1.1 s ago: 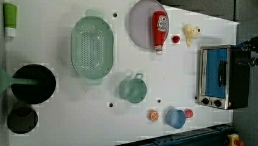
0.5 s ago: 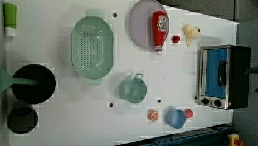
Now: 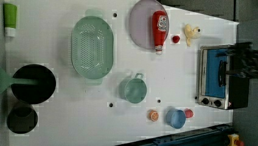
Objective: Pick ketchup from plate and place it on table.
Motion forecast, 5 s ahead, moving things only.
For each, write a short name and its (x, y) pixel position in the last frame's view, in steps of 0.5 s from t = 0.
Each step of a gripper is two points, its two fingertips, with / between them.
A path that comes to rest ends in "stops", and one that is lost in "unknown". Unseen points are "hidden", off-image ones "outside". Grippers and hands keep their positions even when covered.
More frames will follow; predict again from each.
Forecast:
red ketchup bottle: (160, 31) (160, 31) (160, 31) (160, 31) (160, 30) (161, 27) (164, 25) (172, 29) (196, 35) (217, 45) (196, 63)
black robot gripper: (217, 54)/(226, 73) (181, 51)/(194, 62) (168, 42)/(181, 47) (158, 37)/(170, 41) (150, 31)/(164, 35) (150, 30)/(164, 33) (154, 28)/(168, 30) (162, 31)/(177, 34) (184, 37)/(201, 40) (204, 46)/(223, 50) (186, 62)/(202, 66)

